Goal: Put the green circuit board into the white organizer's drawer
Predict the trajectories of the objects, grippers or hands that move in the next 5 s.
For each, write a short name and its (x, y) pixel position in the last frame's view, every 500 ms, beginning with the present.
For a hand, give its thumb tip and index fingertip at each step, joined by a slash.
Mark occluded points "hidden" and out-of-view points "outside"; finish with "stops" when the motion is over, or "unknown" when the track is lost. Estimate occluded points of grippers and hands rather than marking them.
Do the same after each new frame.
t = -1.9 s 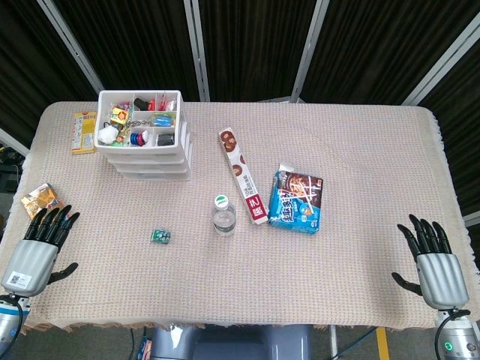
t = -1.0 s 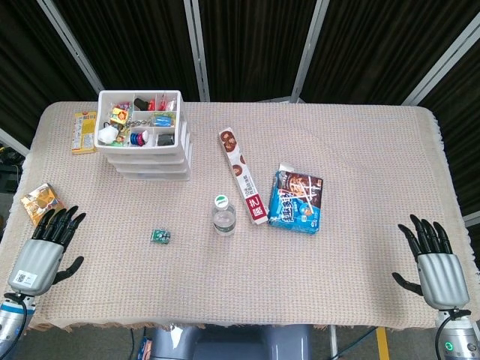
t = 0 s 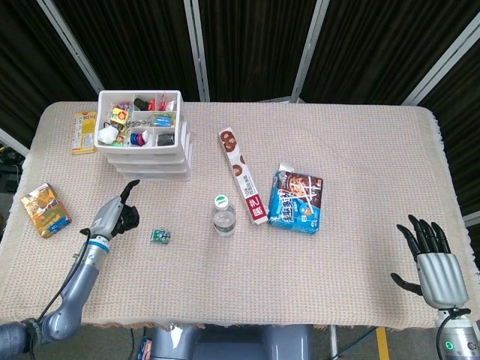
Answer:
clear plastic drawer: (154, 160) (154, 160) (154, 160) (154, 160) (155, 161) (153, 166) (153, 167) (153, 167) (153, 168) (151, 182) (151, 188)
left robot hand: (134, 208)/(139, 181) (147, 197)/(150, 174) (156, 194)/(158, 172) (158, 192)/(160, 170) (159, 191)/(166, 173) (155, 199)/(165, 184) (136, 205)/(149, 189) (123, 196)/(134, 178) (122, 195)/(132, 182) (121, 202)/(131, 198) (119, 209)/(131, 203)

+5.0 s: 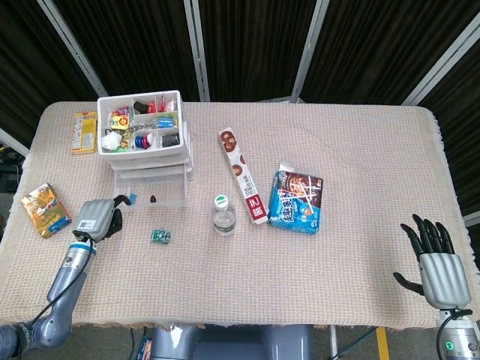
green circuit board: (161, 236) (161, 236) (161, 236) (161, 236) (161, 236) (163, 237) (169, 234) (162, 202) (161, 182) (166, 196) (166, 196)
left robot hand: (119, 209)/(131, 203) (130, 223)/(132, 186) (132, 251)/(144, 211) (143, 252)/(154, 223) (156, 248)/(166, 223) (160, 245)/(170, 226) (165, 240)/(175, 224) (158, 210)/(167, 193) (157, 191)/(165, 171) (158, 196)/(166, 169) (153, 208)/(152, 188)

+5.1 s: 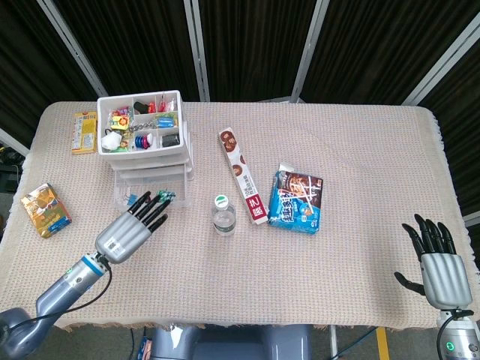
green circuit board: (166, 196) (166, 196) (167, 193) (162, 181) (159, 179) (158, 178) (155, 173) (156, 164) hidden hidden hidden
clear plastic drawer: (151, 188) (151, 188) (151, 185) (148, 174) (146, 171) (145, 170) (144, 164) (146, 157) (149, 153) stops
white organizer: (146, 138) (146, 138) (146, 138) (144, 130) stops
left robot hand: (152, 211)/(149, 192) (143, 235)/(145, 218) (146, 220)/(150, 204) (141, 207)/(144, 190) (132, 206)/(135, 190) (122, 203)/(125, 186) (123, 193)/(123, 176) (130, 185)/(128, 168) (129, 174)/(123, 158) (128, 176)/(119, 158) (125, 182)/(115, 162)

